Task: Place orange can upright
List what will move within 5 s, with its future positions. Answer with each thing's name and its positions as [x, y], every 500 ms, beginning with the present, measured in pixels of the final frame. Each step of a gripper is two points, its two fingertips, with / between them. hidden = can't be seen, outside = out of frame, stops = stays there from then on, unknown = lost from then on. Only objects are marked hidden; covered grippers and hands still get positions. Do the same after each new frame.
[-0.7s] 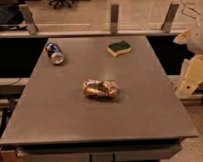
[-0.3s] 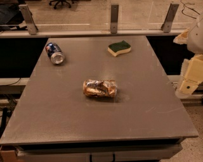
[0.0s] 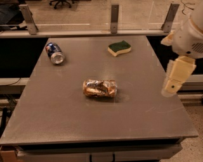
orange can: [100, 89] [100, 89] [100, 89] [100, 89] [100, 89] [100, 88] [103, 81] [107, 72] [112, 62] [116, 63] [115, 65]
robot gripper: [167, 95]/[162, 43] [136, 97]/[134, 48] [118, 100]/[117, 55] [106, 104]/[107, 61] [94, 108]/[97, 67] [92, 100]/[95, 77] [94, 91]/[97, 74] [97, 80]/[101, 63] [101, 69]/[105, 53] [106, 69]/[111, 52] [107, 70]/[111, 54]

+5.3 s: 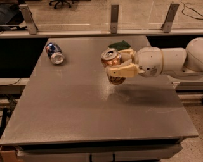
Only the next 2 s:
orange can: [114, 66] [113, 73] [114, 79] [117, 83] [122, 85]
robot gripper: [107, 71]/[111, 55] [108, 77]/[112, 62] [109, 84]/[113, 68] [114, 93]/[115, 70] [125, 106]/[119, 67]

